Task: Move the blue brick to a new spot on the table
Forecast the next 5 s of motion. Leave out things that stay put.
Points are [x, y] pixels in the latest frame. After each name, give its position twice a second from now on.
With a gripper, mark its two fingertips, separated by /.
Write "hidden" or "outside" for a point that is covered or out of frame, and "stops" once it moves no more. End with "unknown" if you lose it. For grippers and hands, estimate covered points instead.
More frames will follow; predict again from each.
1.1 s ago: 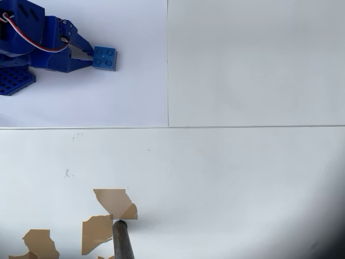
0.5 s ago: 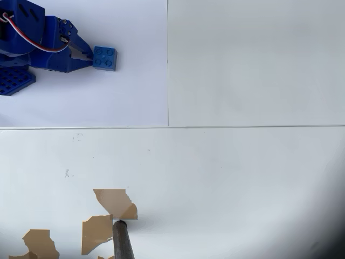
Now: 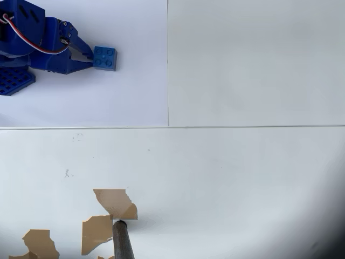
blue brick: [105, 58] [105, 58] [105, 58] [105, 58] [105, 58] [105, 58] [106, 83] [99, 120] [60, 172] [40, 176] [43, 175]
gripper: [95, 63]/[95, 62] [94, 65]/[95, 65] [94, 69]/[95, 68] [82, 66]/[84, 57] [93, 72]/[101, 40] [106, 73]/[111, 51] [108, 77]/[114, 64] [96, 129]/[108, 121] [55, 178]/[69, 178] [36, 176]/[50, 176] [37, 161]/[58, 157]

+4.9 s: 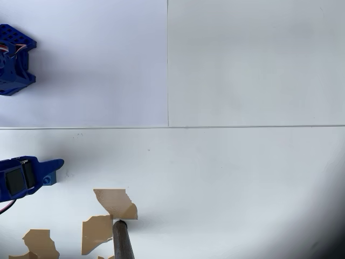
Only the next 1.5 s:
gripper: [34, 166]/[58, 164] [85, 103]/[88, 98] [94, 69]/[95, 67] [93, 63]/[93, 63]

